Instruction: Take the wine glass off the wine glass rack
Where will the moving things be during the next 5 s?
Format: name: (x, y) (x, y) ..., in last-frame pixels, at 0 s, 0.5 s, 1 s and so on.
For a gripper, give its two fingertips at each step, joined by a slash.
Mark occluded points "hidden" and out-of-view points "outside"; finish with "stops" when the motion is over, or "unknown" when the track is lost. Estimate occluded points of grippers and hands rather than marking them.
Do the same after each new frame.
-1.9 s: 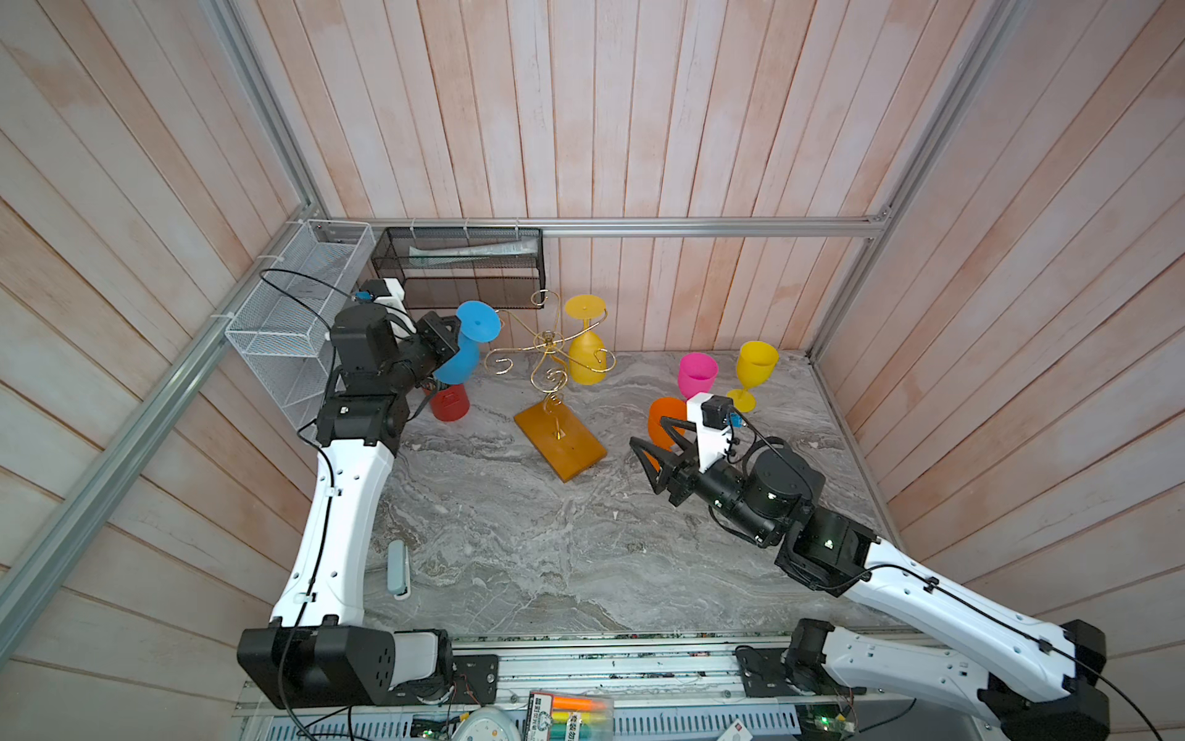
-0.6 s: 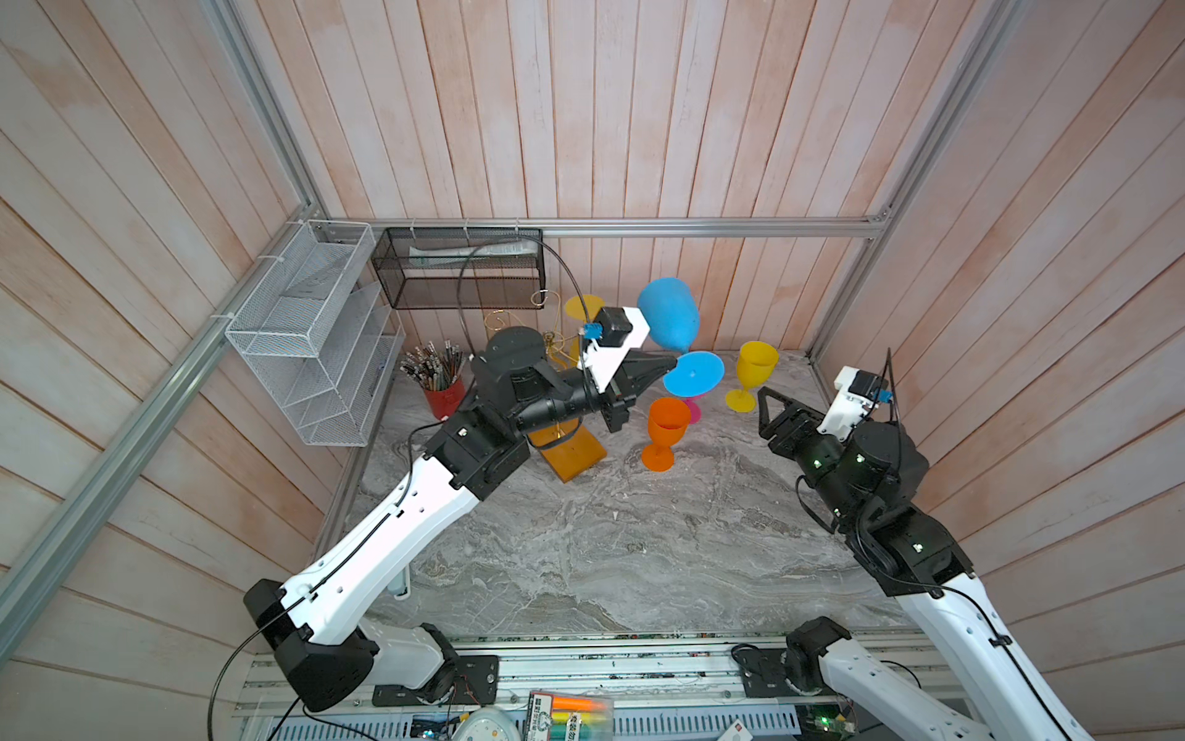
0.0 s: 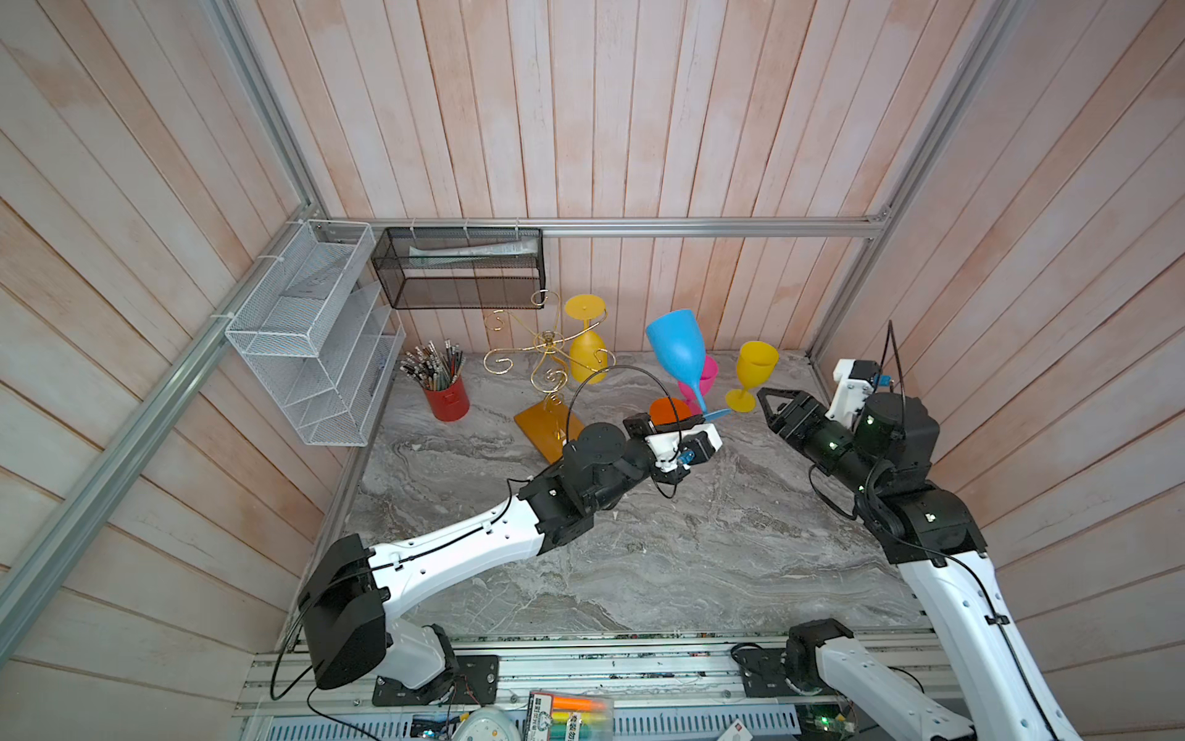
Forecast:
blue wine glass: (683, 356) (700, 349) (713, 356) (709, 371) (698, 389) (704, 396) (706, 394) (707, 393) (707, 393) (702, 400) (684, 425)
robot's left gripper: (701, 417)/(702, 418) (718, 413)/(718, 414) (731, 423)/(731, 423) (735, 428)/(736, 432) (696, 388)/(724, 439) (653, 361)/(680, 402) (668, 384)/(684, 416) (675, 393)/(690, 422) (685, 403)/(685, 403) (683, 402)/(684, 403) (672, 407)/(672, 407)
robot's right gripper: (762, 391)/(779, 406) (750, 397)/(764, 414) (740, 405)/(752, 421) (742, 408)/(743, 409) (749, 412)/(750, 413) (757, 415)/(758, 416) (758, 412)/(759, 412) (756, 410)/(757, 410) (756, 410)/(757, 410) (753, 409)/(756, 412) (759, 399)/(780, 413)

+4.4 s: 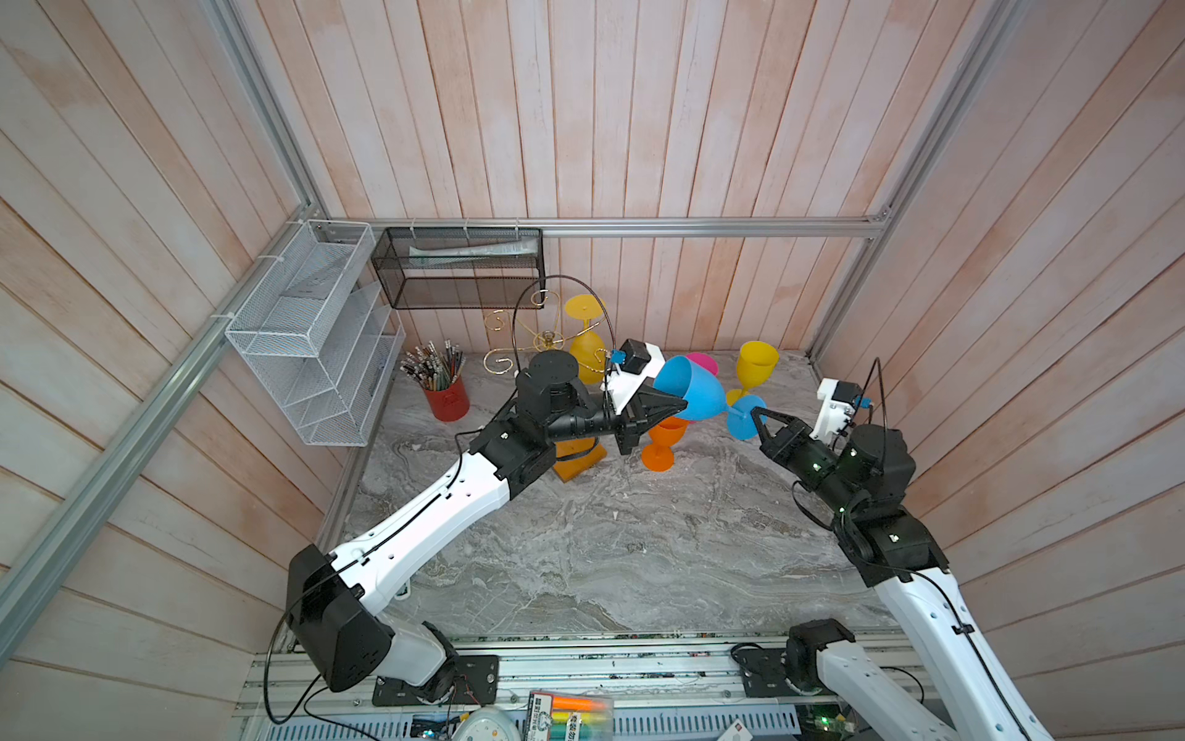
blue wine glass: (705, 395) (688, 420) (670, 446) (646, 468) (632, 477) stops
robot's left gripper: (685, 402)/(685, 403) (674, 404)/(674, 405) (663, 437)/(663, 437) (654, 472)/(655, 473) (646, 476)/(647, 477) (646, 477)/(647, 479) (636, 463)/(655, 487) (632, 450)/(656, 481) (634, 438)/(665, 478) (630, 406)/(670, 451) (587, 336)/(640, 366)
robot's right gripper: (755, 410)/(756, 410) (754, 401)/(773, 414) (774, 396)/(797, 412) (773, 397)/(796, 412) (770, 397)/(793, 412) (770, 396)/(791, 410) (767, 395)/(787, 409) (764, 397)/(785, 411) (764, 396)/(786, 410) (761, 395)/(785, 410) (729, 400)/(758, 408)

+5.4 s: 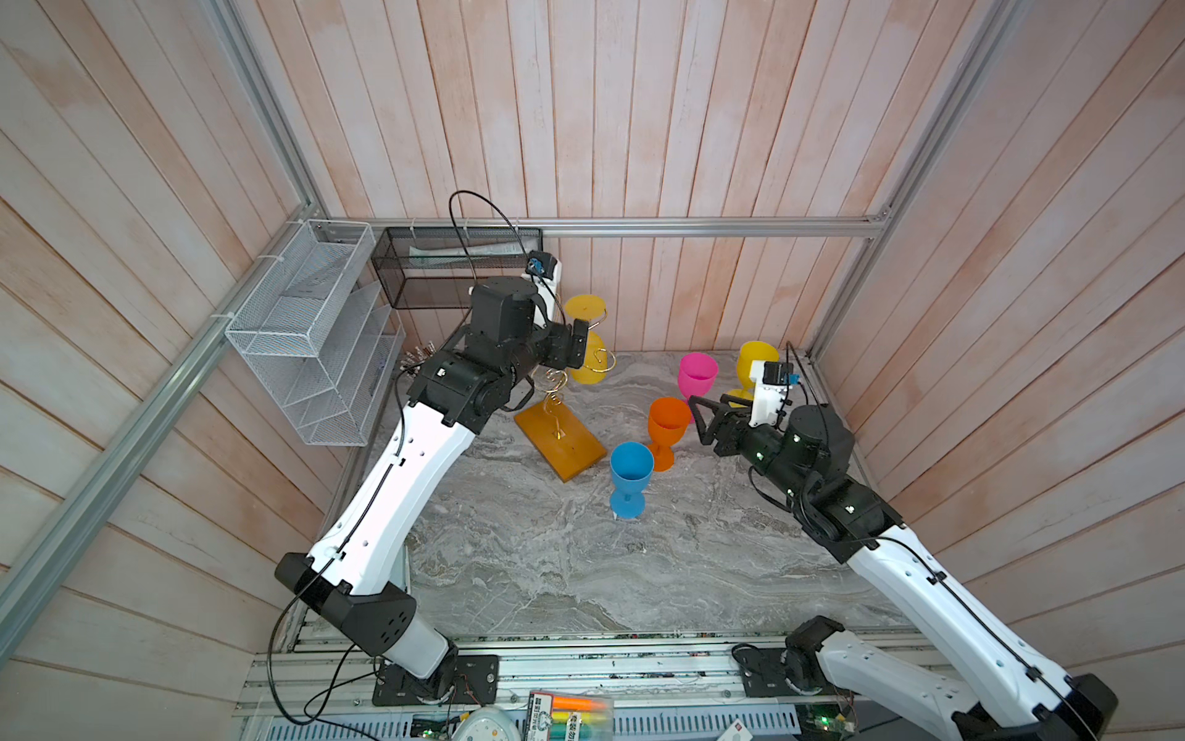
robot's left gripper: (535, 313)/(587, 326) (519, 358)/(569, 374) (517, 370)/(566, 387) (504, 367)/(552, 382) (481, 364)/(531, 375) (465, 359)/(516, 368) (478, 370)/(528, 380) (479, 380)/(528, 390) stops
robot's right gripper: (692, 399)/(721, 398) (650, 357)/(675, 359) (647, 355)/(671, 357) (646, 355)/(671, 356) (642, 356)/(665, 357) (620, 326)/(637, 334) (596, 317)/(610, 328) (574, 318)/(582, 325) (573, 317)/(582, 323) (563, 302)/(574, 307) (563, 304)/(576, 309)

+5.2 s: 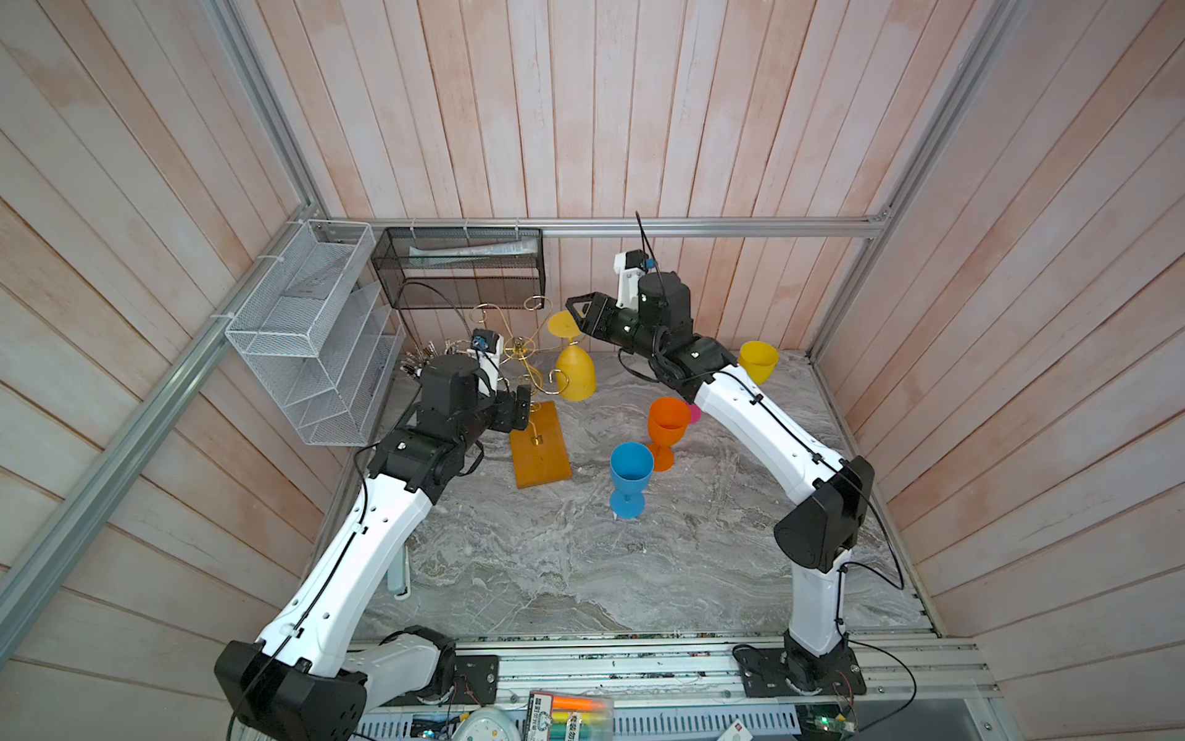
golden yellow wine glass: (574, 359) (574, 359) (574, 359) (577, 357) (583, 352) (588, 343) stops

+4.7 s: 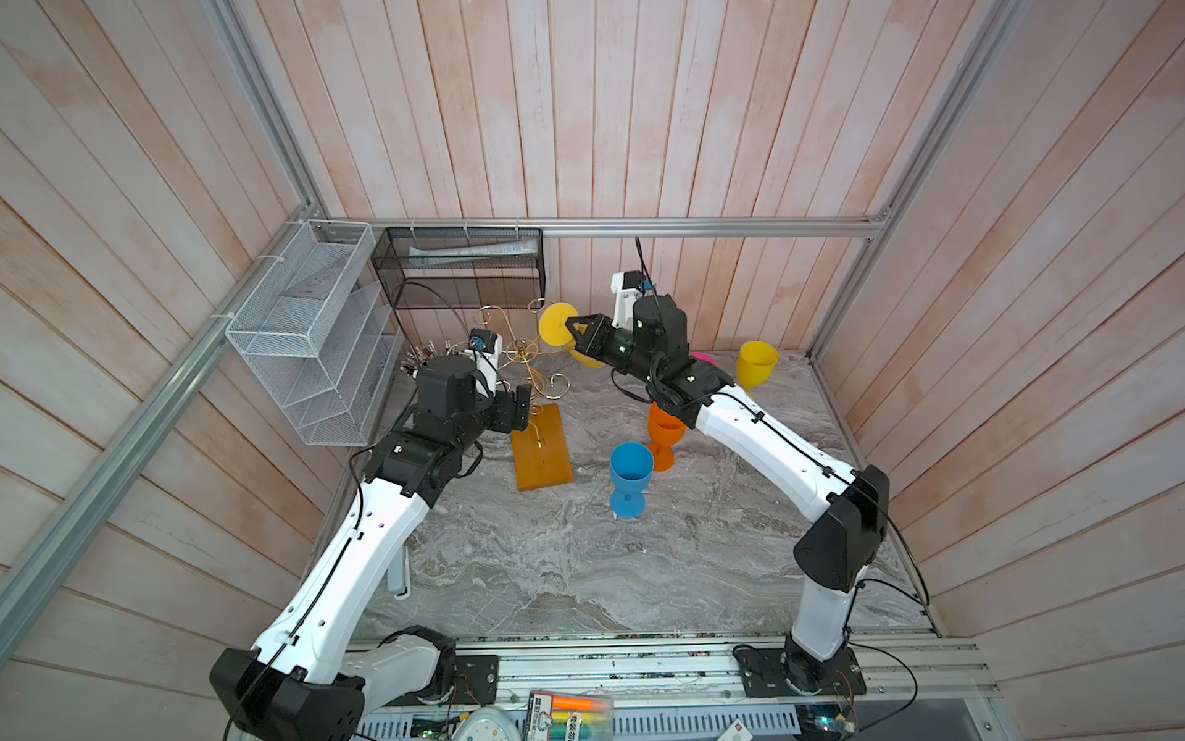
golden yellow wine glass: (583, 339) (582, 341) (587, 342) (598, 346) (598, 352) (583, 350) (579, 337) (613, 320) (653, 320) (684, 333) (708, 347)
robot's left gripper: (482, 379)/(530, 389) (482, 380)/(531, 389) (483, 380)/(531, 390) (483, 381)/(531, 390) (484, 381)/(532, 391) (484, 381)/(532, 391) (484, 381)/(532, 391) (484, 381)/(532, 391) (481, 372)/(531, 381) (507, 351)/(557, 358) (594, 371)/(633, 368)
robot's right gripper: (566, 322)/(567, 323) (568, 323)/(569, 323) (576, 325)/(577, 325) (590, 326)/(591, 327) (590, 334)/(591, 335) (575, 333)/(576, 333) (567, 316)/(568, 316) (600, 295)/(600, 295) (644, 297)/(645, 298) (667, 335)/(668, 335) (682, 377)/(683, 376)

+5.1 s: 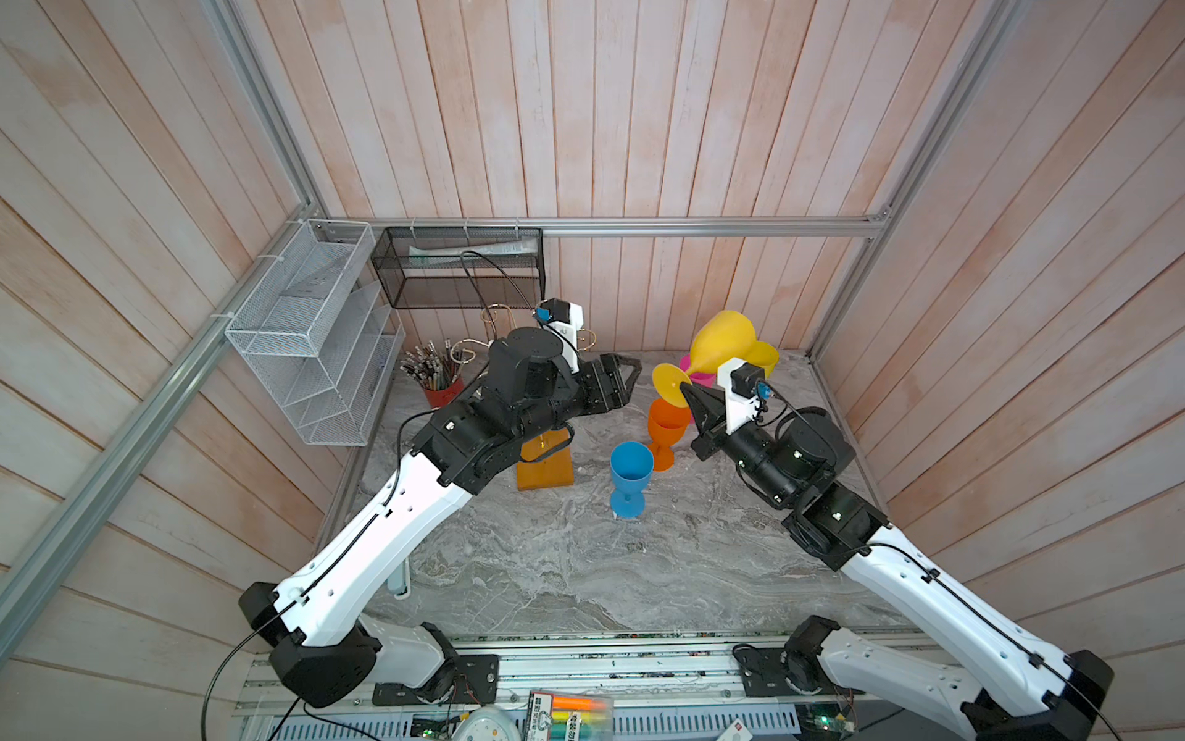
golden yellow wine glass: (713, 350) (729, 345) (711, 348) (718, 350) (717, 352) (693, 350) (685, 361) (681, 363) (676, 367) (685, 367) (724, 362)
robot's left gripper: (604, 373)/(640, 366) (647, 381)/(669, 363) (649, 394)/(667, 373) (657, 398)/(667, 385) (660, 396)/(661, 395) (639, 392)/(639, 391) (631, 395)/(631, 395) (630, 395)/(631, 394) (626, 393)/(627, 393) (631, 391)/(633, 389) (616, 400)/(648, 381)
robot's right gripper: (682, 384)/(684, 383) (688, 393)/(689, 392) (669, 403)/(670, 402) (669, 402)/(671, 400) (666, 410)/(669, 407) (664, 408)/(690, 388) (711, 351)/(746, 334) (680, 349)/(708, 334) (692, 342)/(693, 341) (701, 344)/(703, 343) (720, 349)/(721, 349)

